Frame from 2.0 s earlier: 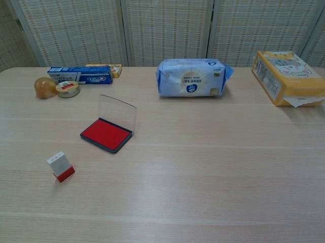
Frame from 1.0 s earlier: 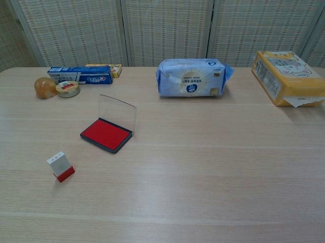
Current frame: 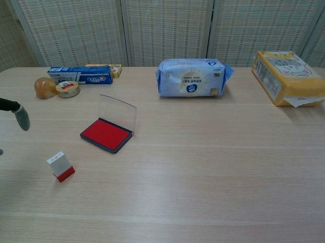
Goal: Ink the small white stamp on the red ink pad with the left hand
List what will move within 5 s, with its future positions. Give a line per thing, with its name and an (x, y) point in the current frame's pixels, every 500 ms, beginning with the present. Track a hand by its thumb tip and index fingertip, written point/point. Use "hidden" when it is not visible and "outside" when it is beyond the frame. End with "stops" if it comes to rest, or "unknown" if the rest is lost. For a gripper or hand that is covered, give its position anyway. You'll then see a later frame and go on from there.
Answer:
small white stamp with red base: (61, 167) (61, 167) (61, 167) (61, 167) (61, 167) (61, 167) (59, 168) (58, 169) (49, 148) (70, 137) (86, 130)
left robot hand: (2, 152)/(26, 129) (19, 160)/(44, 141) (33, 164)/(61, 145) (43, 167)/(70, 150) (46, 170)/(71, 154) (47, 172)/(68, 157) (49, 172)/(67, 159) (49, 172)/(64, 159) (39, 151)/(53, 137) (62, 139)/(74, 126) (80, 131)/(91, 120)

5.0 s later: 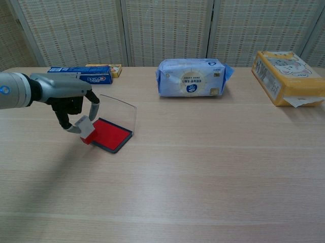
small white stamp with red base: (86, 130) (97, 123) (101, 127) (97, 126) (86, 123) (69, 137) (61, 150) (60, 157) (61, 164) stops
left robot hand: (80, 131)/(91, 120) (92, 124)/(102, 113) (96, 128)/(105, 119) (93, 128)/(102, 118) (82, 125)/(92, 114) (63, 139)/(75, 127) (54, 154)/(66, 141) (53, 161)/(66, 147) (54, 167)/(66, 153) (54, 168)/(66, 152) (47, 166)/(68, 142)

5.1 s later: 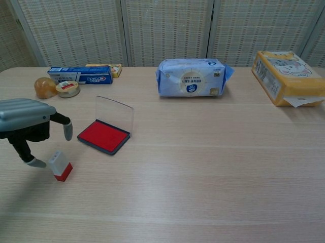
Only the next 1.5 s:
left robot hand: (45, 166)/(69, 140) (20, 144)/(54, 94) outside outside

